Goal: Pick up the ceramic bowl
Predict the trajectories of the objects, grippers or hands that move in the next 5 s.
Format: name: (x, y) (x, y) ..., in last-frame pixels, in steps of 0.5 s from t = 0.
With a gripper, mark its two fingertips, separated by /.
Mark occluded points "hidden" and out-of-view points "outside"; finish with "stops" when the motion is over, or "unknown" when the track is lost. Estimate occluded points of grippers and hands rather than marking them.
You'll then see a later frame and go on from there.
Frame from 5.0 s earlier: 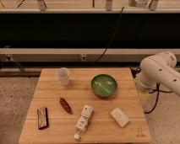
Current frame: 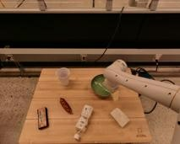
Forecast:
green ceramic bowl: (104, 86) (105, 87) (105, 87) (105, 88) (106, 88) (106, 89) (107, 89) (107, 90) (108, 90) stops
robot's right gripper: (114, 101)/(103, 86) (115, 102)/(103, 88) (116, 103)/(104, 89) (116, 103)/(106, 91) (116, 102)/(108, 94) (113, 98)/(112, 97) (114, 94)/(113, 93) (114, 91)/(113, 90) (115, 89)/(114, 88) (116, 88)/(114, 86) (119, 93)/(108, 86)

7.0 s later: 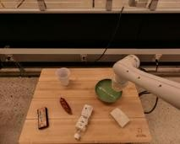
robot's right gripper: (116, 91)/(115, 91) (117, 91)/(115, 91) (119, 92)/(114, 91) (126, 98)/(110, 94) (128, 101)/(110, 94) (129, 102)/(111, 95) (125, 102)/(114, 97) (121, 100)/(119, 99) (121, 97)/(120, 97) (121, 93)/(120, 93) (122, 91)/(121, 90)

